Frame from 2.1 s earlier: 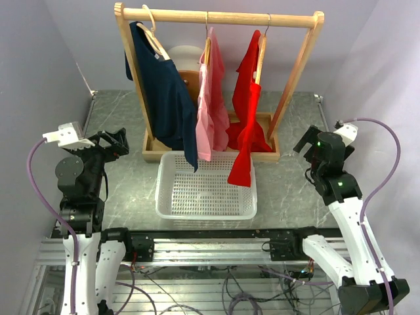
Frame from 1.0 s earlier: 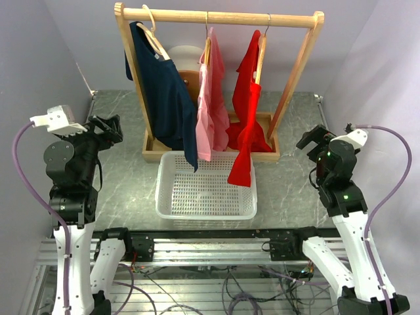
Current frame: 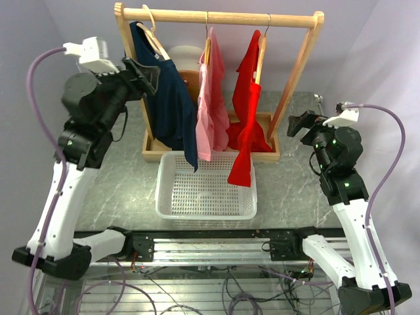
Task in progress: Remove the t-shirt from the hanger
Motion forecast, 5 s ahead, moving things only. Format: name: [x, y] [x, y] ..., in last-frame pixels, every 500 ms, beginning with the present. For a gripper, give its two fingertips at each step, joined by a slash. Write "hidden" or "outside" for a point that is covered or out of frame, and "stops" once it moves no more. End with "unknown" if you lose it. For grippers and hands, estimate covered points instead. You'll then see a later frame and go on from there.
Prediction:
navy t-shirt: [165, 97] [165, 97] [165, 97] [165, 97] [164, 98] [162, 99] [163, 100] [161, 96] [160, 95] [154, 116] [149, 147]
cream plastic hanger: [156, 47] [156, 47] [156, 47] [156, 47] [155, 48] [151, 49] [148, 51] [147, 47] [148, 50] [147, 75] [146, 114]
robot's left gripper: [135, 71]/[156, 67] [165, 52]/[190, 48] [156, 43]/[184, 36] [139, 47]/[165, 39] [150, 51]/[171, 45] [148, 52]/[160, 47] [151, 48]/[153, 47] [153, 42]/[155, 42] [153, 49]/[155, 49] [149, 70]/[152, 70] [145, 113]/[147, 114]
robot's right gripper: [291, 116]/[315, 122] [293, 116]/[318, 122] [293, 119]/[318, 125] [290, 121]/[314, 126] [287, 123]/[310, 128] [282, 127]/[304, 131] [281, 128]/[303, 132] [281, 128]/[303, 132] [281, 128]/[303, 132] [281, 125]/[304, 129] [256, 116]/[279, 113]

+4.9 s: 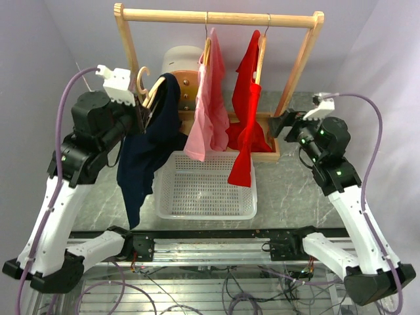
navy t-shirt: [149, 146] [148, 157] [145, 164] [143, 166] [142, 168] [144, 169] [146, 170] [146, 172] [146, 174] [151, 173] [159, 171]
cream plastic hanger: [146, 112] [146, 128] [143, 134] [141, 136] [141, 138] [143, 141] [148, 144] [150, 144] [152, 141] [153, 132] [154, 121]
robot's left gripper: [147, 109]/[149, 110] [145, 130]/[147, 130] [147, 135]/[149, 136] [144, 137]/[146, 138] [143, 139]/[145, 140] [143, 141]/[146, 142] [149, 148]/[151, 149] [148, 149]/[150, 150] [148, 145]/[150, 147] [139, 141]/[142, 142] [154, 122]/[156, 122]
robot's right gripper: [267, 118]/[290, 118] [208, 113]/[235, 100] [169, 119]/[186, 105] [163, 119]/[180, 108] [165, 114]/[178, 106] [180, 109]/[180, 108] [201, 91]/[202, 91] [201, 99]/[202, 99] [199, 111]/[200, 110] [195, 123]/[196, 123] [196, 130]/[196, 129]

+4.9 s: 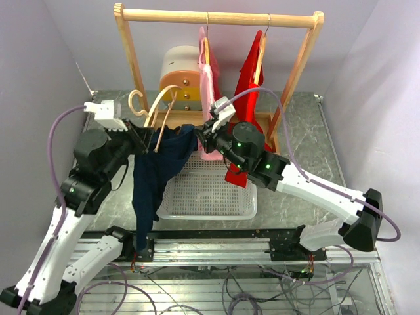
navy t-shirt: [157, 172] [162, 168] [164, 167] [164, 168] [163, 171] [164, 175] [169, 178] [188, 157] [203, 141] [221, 146] [206, 163]
cream plastic hanger: [152, 125] [161, 110] [165, 109] [167, 110] [165, 111] [160, 111] [156, 102] [151, 102] [148, 99] [149, 97] [153, 94]
robot's left gripper: [150, 128]/[152, 128] [160, 110]/[163, 110] [165, 112]/[167, 112] [167, 113]/[169, 113] [158, 107]/[161, 107] [158, 101]/[160, 101] [155, 97]/[158, 96] [148, 94]/[151, 94] [148, 91]/[151, 91] [149, 89]/[151, 89] [154, 87]/[156, 87]
robot's right gripper: [193, 128]/[194, 127] [183, 144]/[190, 138] [168, 153]/[177, 139] [160, 146]/[161, 144] [157, 158]/[157, 157] [155, 196]/[155, 195] [160, 198]/[160, 198] [183, 123]/[184, 122] [204, 92]/[205, 91] [232, 74]/[233, 72] [184, 106]/[184, 105]

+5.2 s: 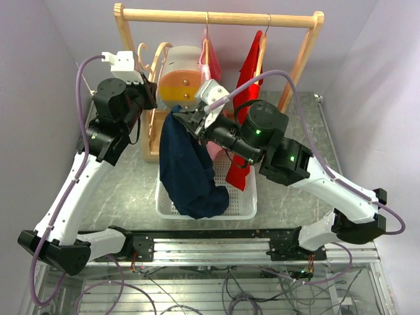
navy t-shirt: [189, 169] [192, 175] [197, 184] [200, 190] stops
cream plastic hanger: [154, 92] [153, 83] [152, 75] [150, 64] [150, 51] [150, 50] [150, 55] [148, 63] [147, 63] [146, 61] [143, 58]
robot's left gripper: [153, 84]/[156, 84] [157, 85]/[159, 85] [154, 73]/[157, 73] [152, 53]/[154, 53] [152, 39]/[154, 39] [153, 44]/[155, 43] [150, 52]/[158, 52] [141, 55]/[158, 54] [124, 56]/[151, 54] [116, 60]/[145, 57] [159, 41]/[190, 48]
robot's right gripper: [174, 112]/[175, 111] [189, 153]/[189, 152] [195, 185]/[203, 172] [196, 186]/[203, 172] [191, 191]/[198, 178] [189, 195]/[194, 182] [193, 192]/[199, 177] [197, 183]/[207, 169] [200, 176]/[213, 162] [207, 170]/[222, 158] [217, 165]/[233, 154]

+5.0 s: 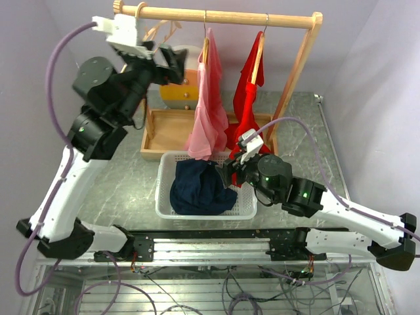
pink t-shirt: [208, 103] [208, 103] [208, 103] [206, 102] [204, 97] [197, 89] [187, 108] [179, 128] [179, 140] [179, 143] [178, 146]
yellow hanger: [205, 53] [205, 53] [205, 53] [204, 53] [203, 52] [191, 44] [183, 69] [173, 92] [172, 106] [174, 111] [174, 116]
robot's left gripper: [154, 42]/[185, 49] [194, 43]/[221, 51] [196, 44]/[218, 50] [200, 50]/[212, 53] [207, 52]/[207, 52] [196, 40]/[196, 40] [185, 65]/[185, 65] [174, 90]/[174, 90] [177, 102]/[177, 102] [181, 106]/[181, 106] [176, 113]/[176, 113]
robot's right gripper: [216, 165]/[233, 154] [224, 163]/[240, 154] [223, 165]/[240, 156] [223, 165]/[239, 156] [222, 165]/[239, 156] [221, 166]/[237, 157] [210, 156]/[228, 145] [203, 107]/[225, 99] [193, 103]/[214, 95] [190, 105]/[206, 99] [209, 96]/[210, 96]

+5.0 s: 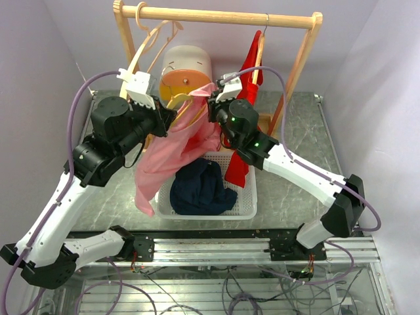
pink t-shirt: [178, 146] [179, 150] [178, 151] [179, 153] [183, 156] [184, 157] [184, 159] [184, 161] [185, 161] [187, 162] [191, 167]
yellow hanger: [174, 115] [174, 126] [178, 126] [181, 123] [184, 107] [184, 97] [187, 99] [189, 100] [192, 100] [193, 93] [187, 89]
robot's left gripper: [176, 112]/[176, 112] [177, 126]/[177, 126] [172, 130]/[172, 130] [169, 131]/[169, 131] [179, 110]/[179, 110] [182, 101]/[182, 101] [183, 102]/[183, 102] [185, 104]/[185, 104] [188, 105]/[189, 105] [190, 93]/[190, 93] [183, 82]/[184, 82]
robot's right gripper: [208, 96]/[209, 96] [220, 89]/[221, 89] [233, 89]/[234, 89] [232, 104]/[233, 104] [204, 131]/[205, 131] [183, 174]/[190, 167] [188, 145]/[199, 138] [182, 135]/[191, 129] [183, 130]/[184, 129] [169, 163]/[169, 163] [180, 197]/[180, 196]

